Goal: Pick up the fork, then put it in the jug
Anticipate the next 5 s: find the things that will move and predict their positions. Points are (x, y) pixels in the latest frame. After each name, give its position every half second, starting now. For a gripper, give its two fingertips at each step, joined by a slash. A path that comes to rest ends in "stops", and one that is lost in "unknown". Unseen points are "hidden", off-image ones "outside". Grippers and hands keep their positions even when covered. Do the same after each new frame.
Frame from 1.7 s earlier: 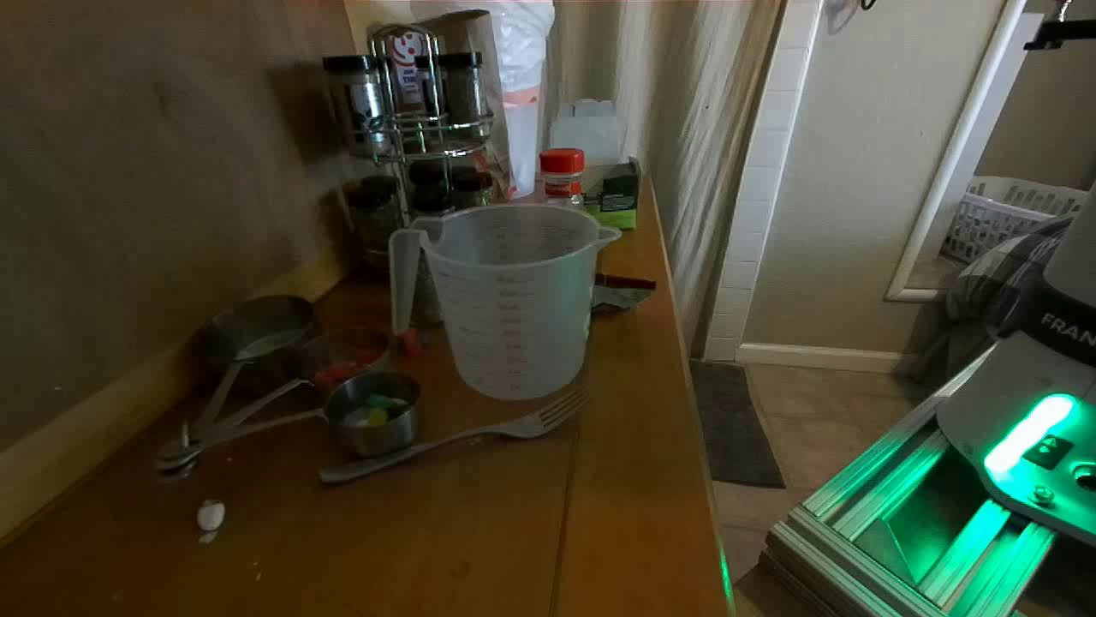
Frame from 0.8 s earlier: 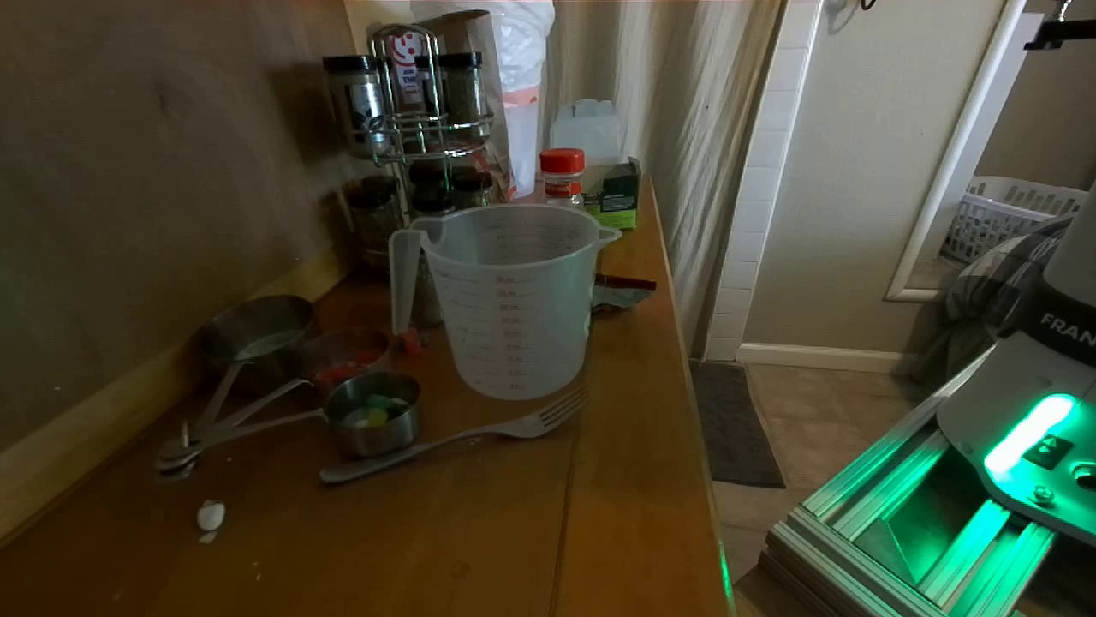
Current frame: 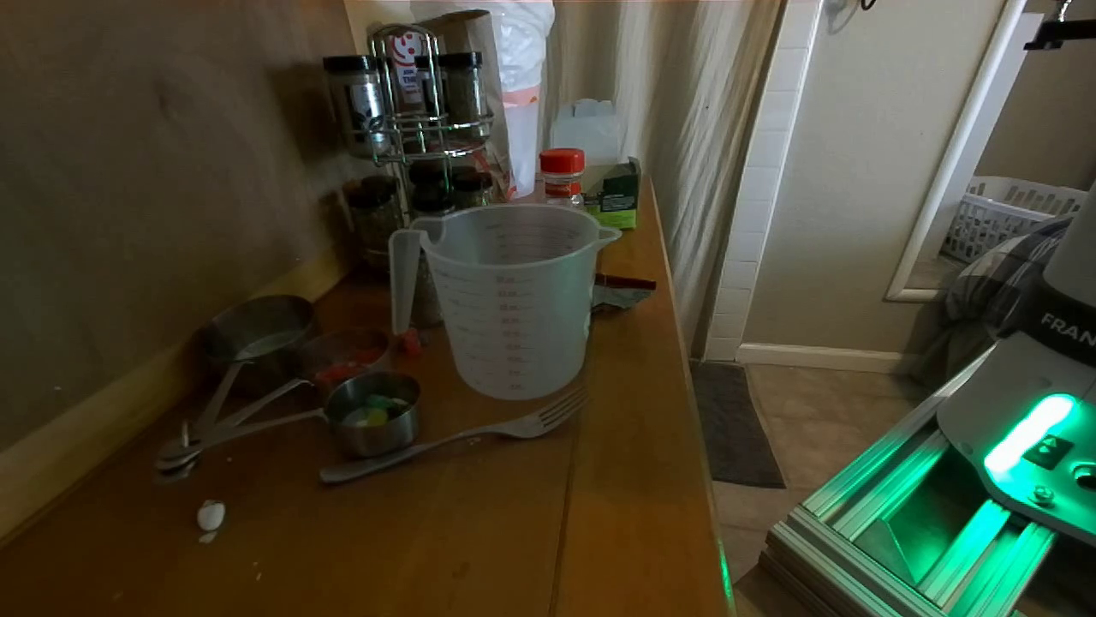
gripper: outside outside outside outside outside outside outside outside (652, 17)/outside (590, 34)/outside (554, 22)/outside

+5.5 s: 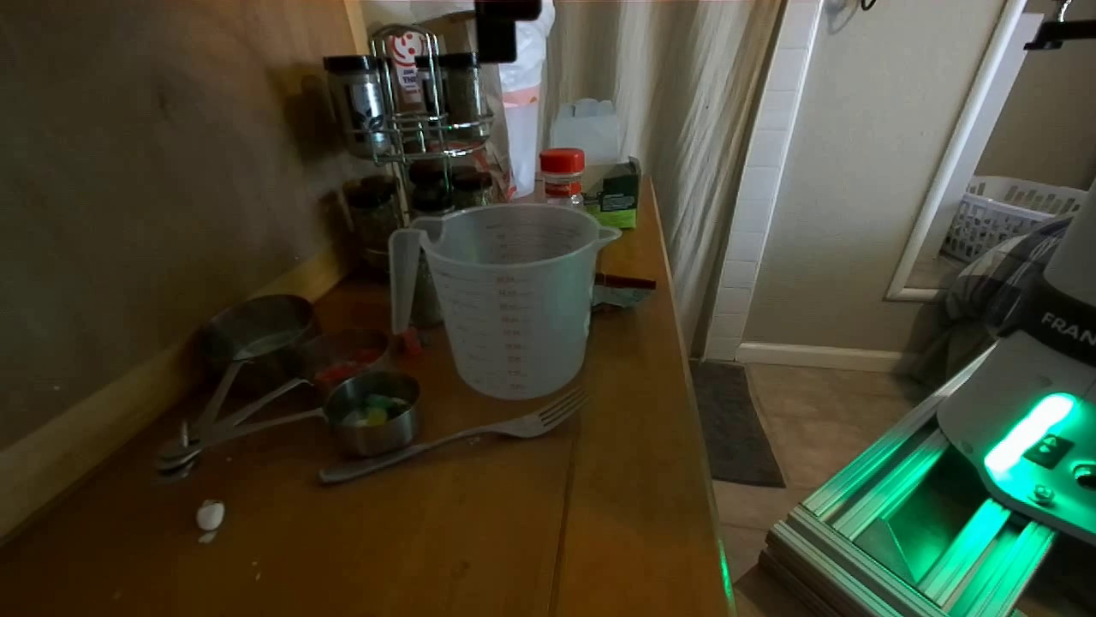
translucent plastic measuring jug: (510, 298) (510, 298) (510, 298) (511, 296) (513, 282) (511, 268) (534, 272) (546, 274) stops
gripper: (502, 59)/(516, 21) (463, 203)/(517, 238) (458, 213)/(509, 252) (415, 293)/(443, 376) (453, 357)/(493, 450) (419, 374)/(452, 470) (427, 275)/(462, 358) (436, 303)/(486, 381) (462, 375)/(493, 434) (452, 408)/(470, 458) (460, 416)/(471, 452)

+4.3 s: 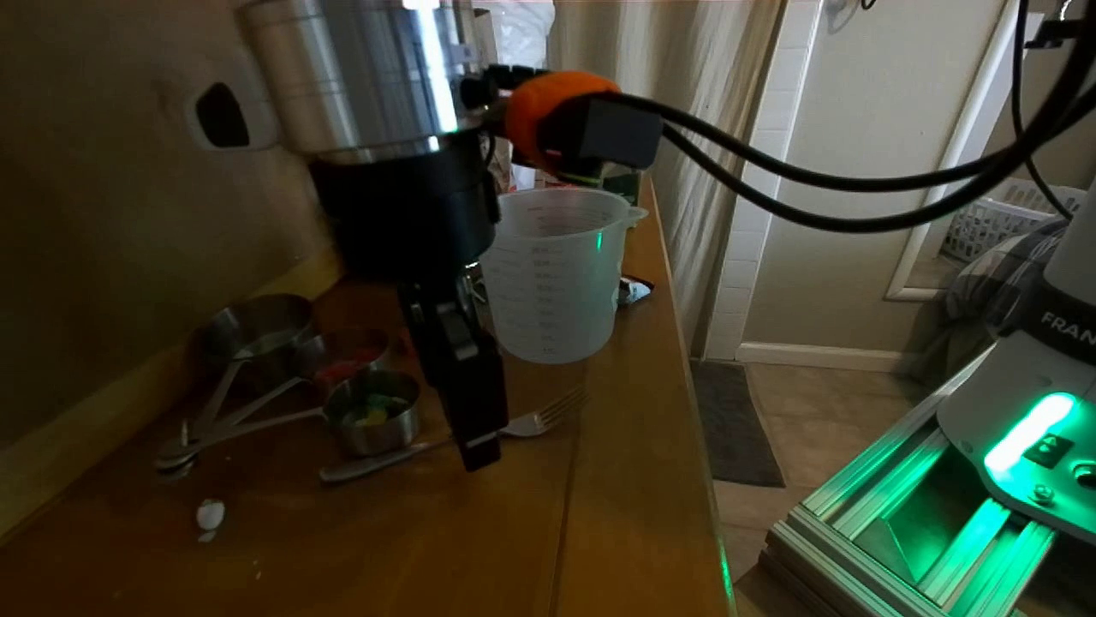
metal fork: (455, 437) (453, 435) (451, 432) (395, 432) (351, 352) (324, 202) (298, 52) (338, 43) (387, 55) (437, 68) (461, 127)
metal measuring cup with green and yellow pieces: (351, 416) (357, 411) (364, 405) stops
gripper: (463, 409)/(485, 457) (454, 414)/(467, 455) (466, 429)/(469, 440) (448, 462)/(449, 468) (310, 310)/(307, 316) (263, 148)/(258, 152) (258, 22)/(250, 20) (371, 31)/(368, 28) (375, 18)/(371, 16) (417, 54)/(414, 52) (450, 129)/(447, 129)

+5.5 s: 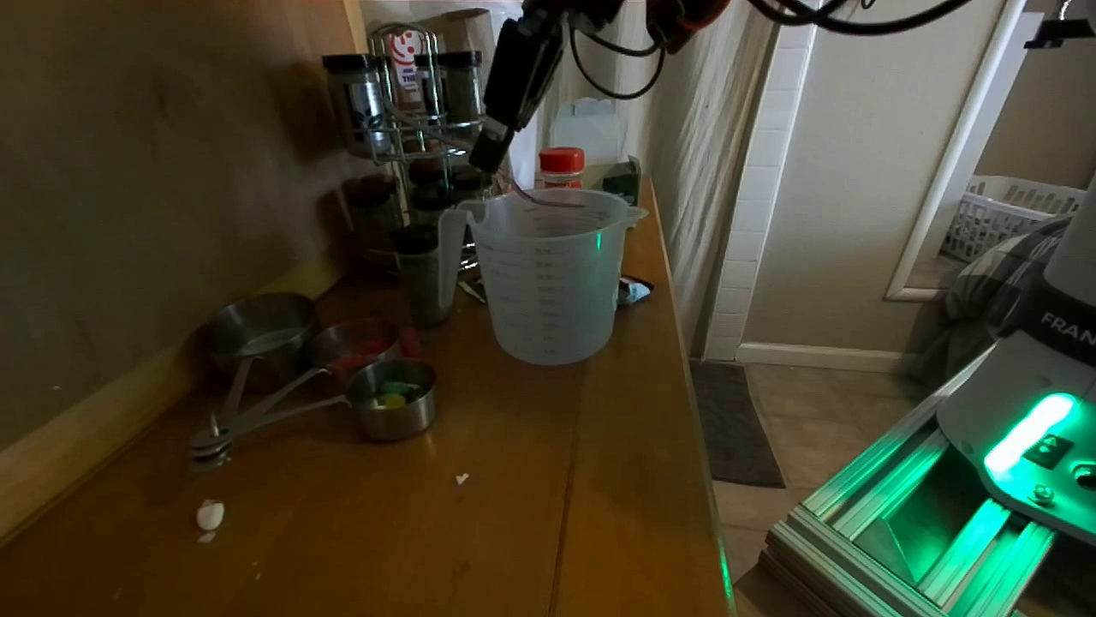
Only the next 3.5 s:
metal fork: (486, 161) (507, 81) (531, 81) (524, 97) (522, 123) (517, 172) (514, 253) (521, 260)
gripper: (484, 170)/(483, 170) (495, 87)/(495, 85) (524, 92)/(525, 88) (524, 111)/(525, 108) (512, 119)/(514, 116) (521, 175)/(522, 173) (522, 194)/(533, 184) (514, 144)/(554, 100)

